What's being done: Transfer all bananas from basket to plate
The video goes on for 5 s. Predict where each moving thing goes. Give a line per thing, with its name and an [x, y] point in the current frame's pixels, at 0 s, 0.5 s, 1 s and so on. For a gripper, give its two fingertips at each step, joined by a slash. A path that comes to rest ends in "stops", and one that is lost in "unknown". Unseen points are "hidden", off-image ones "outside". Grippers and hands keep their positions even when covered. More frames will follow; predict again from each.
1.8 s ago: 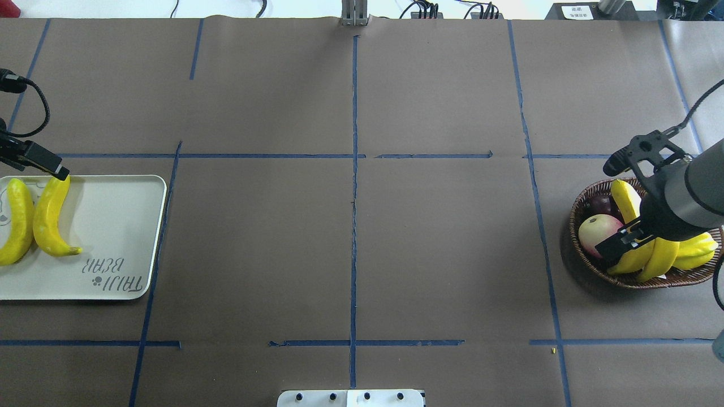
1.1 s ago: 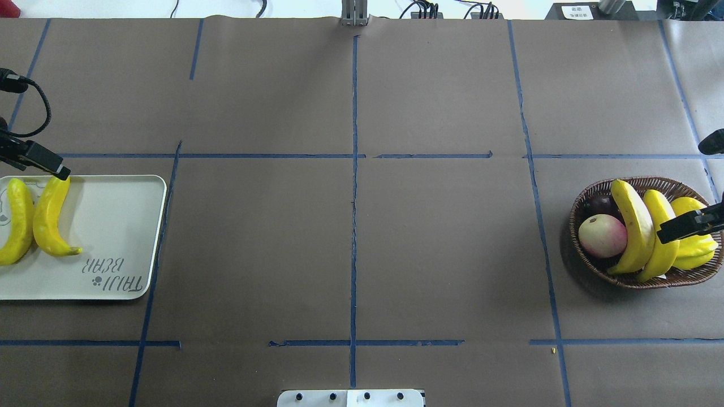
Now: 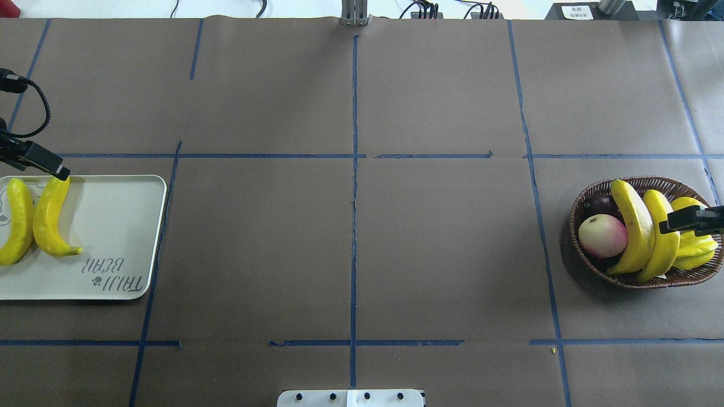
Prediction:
yellow banana: [663, 235] [667, 238] [672, 238] [671, 236] [667, 223] [642, 204] [605, 188] [501, 190] [397, 192] [333, 196] [310, 202]
robot's left gripper: [26, 166]/[65, 176] [25, 168]/[64, 177] [24, 168]/[63, 177] [25, 168]/[63, 178] [25, 169]/[64, 178] [42, 166]/[80, 176] [97, 185]/[140, 182] [143, 178]/[188, 165] [193, 179]/[238, 160] [219, 173]/[262, 151] [245, 177]/[288, 153]
robot's right gripper: [661, 232]/[692, 235] [653, 241]/[682, 243] [654, 246]/[682, 248] [655, 249]/[675, 250] [659, 240]/[676, 238] [647, 225]/[662, 221] [586, 206]/[601, 203] [476, 203]/[492, 202] [371, 207]/[389, 208] [315, 214]/[333, 217] [286, 225]/[305, 229]

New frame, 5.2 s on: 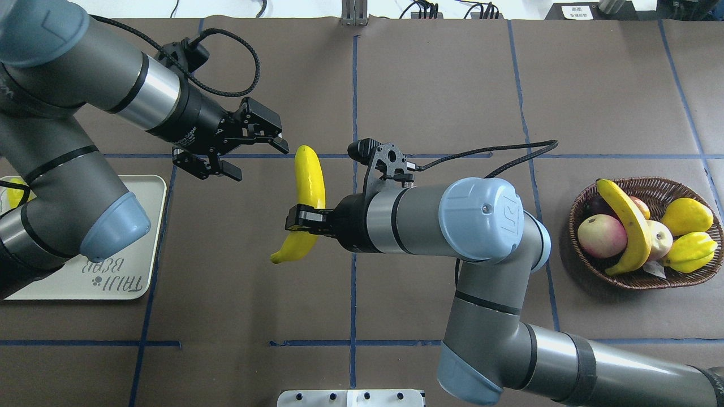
yellow banana: [304, 205] [300, 211] [295, 217] [295, 218] [275, 216] [224, 209] [170, 208] [114, 210] [59, 212] [71, 212] [90, 211]
robot's left gripper: [252, 182]/[295, 157] [276, 201]/[320, 177] [290, 202]/[323, 184] [299, 199]/[316, 190] [289, 198]/[306, 189] [237, 191]/[252, 182] [152, 186]/[167, 181] [93, 192]/[110, 189] [64, 202]/[81, 202] [36, 192]/[79, 196] [39, 189]/[82, 192]
robot's right gripper: [283, 227]/[302, 231] [279, 230]/[298, 234] [278, 230]/[297, 234] [274, 227]/[306, 234] [287, 222]/[333, 233] [354, 218]/[399, 231] [415, 217]/[459, 226] [456, 225]/[499, 229] [470, 231]/[513, 234] [473, 235]/[515, 235] [521, 248]/[564, 241]

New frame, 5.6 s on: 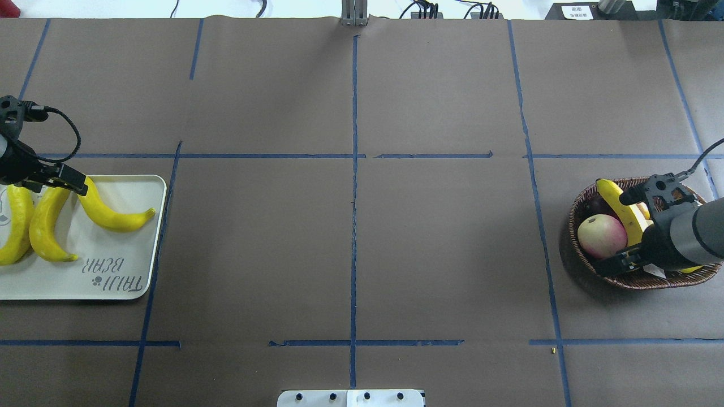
darker yellow banana: [629, 226] [629, 226] [629, 225] [627, 221] [631, 214] [628, 206] [575, 201] [523, 196] [462, 199] [399, 206] [348, 210]
robot's left gripper: [40, 188]/[83, 191] [40, 188]/[83, 191] [39, 188]/[82, 191] [38, 188]/[81, 191] [37, 188]/[80, 192] [38, 188]/[81, 192] [43, 186]/[86, 190] [62, 181]/[104, 181] [117, 166]/[158, 158] [190, 167]/[230, 153] [222, 163]/[260, 139]
robot's right gripper: [610, 269]/[649, 253] [627, 259]/[662, 246] [629, 246]/[653, 238] [621, 238]/[641, 232] [628, 231]/[647, 226] [643, 216]/[659, 212] [621, 204]/[635, 200] [541, 202]/[554, 197] [454, 211]/[468, 206] [401, 221]/[414, 214] [346, 224]/[362, 223]

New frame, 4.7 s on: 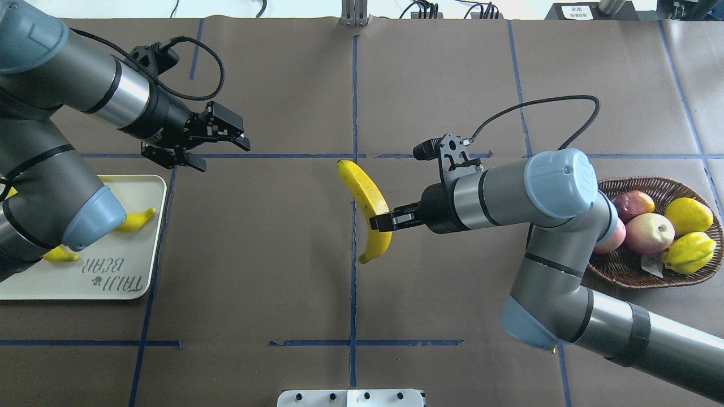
darker yellow banana: [370, 209] [331, 209] [310, 211] [302, 212] [299, 212] [299, 212] [277, 208] [231, 203] [158, 206] [114, 219] [104, 229]
robot's left gripper: [206, 166]/[246, 148] [243, 165]/[280, 139] [268, 181]/[305, 155] [293, 200]/[324, 181] [306, 197]/[319, 188] [304, 196]/[318, 188] [296, 194]/[309, 186] [244, 187]/[257, 182] [173, 189]/[186, 188] [124, 211]/[136, 216] [109, 231]/[120, 236]
robot's right gripper: [373, 224]/[387, 219] [327, 222]/[344, 224] [305, 223]/[322, 226] [295, 224]/[312, 227] [294, 224]/[311, 227] [290, 220]/[322, 225] [318, 203]/[359, 213] [381, 183]/[422, 192] [436, 194]/[476, 195] [460, 201]/[499, 199] [460, 202]/[500, 200]

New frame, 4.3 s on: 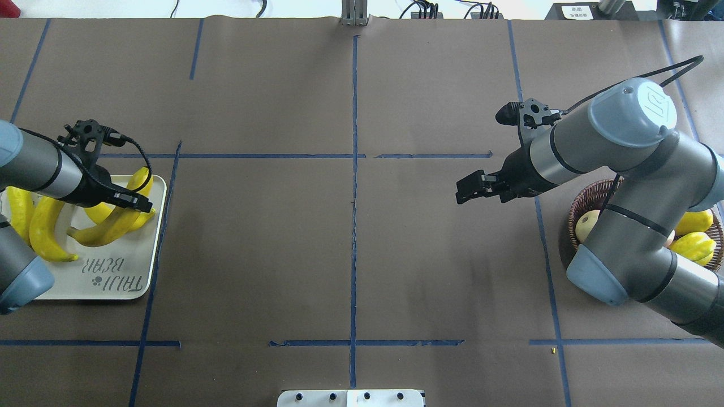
darker yellow banana: [118, 215] [108, 225] [98, 236] [90, 245] [89, 247] [95, 258] [106, 259] stops
robot's left gripper: [140, 202]/[152, 205] [110, 225]/[121, 231] [113, 236]/[123, 242] [113, 238]/[123, 243] [111, 241]/[120, 247] [109, 243]/[121, 251] [104, 238]/[126, 252] [71, 215]/[101, 229] outside/[7, 194] outside outside
robot's right gripper: [457, 199]/[496, 198] [460, 201]/[500, 200] [461, 202]/[500, 201] [461, 202]/[500, 201] [461, 204]/[501, 202] [460, 206]/[500, 204] [460, 206]/[500, 204] [494, 203]/[533, 198] [584, 203]/[619, 190] [677, 196]/[709, 174] outside

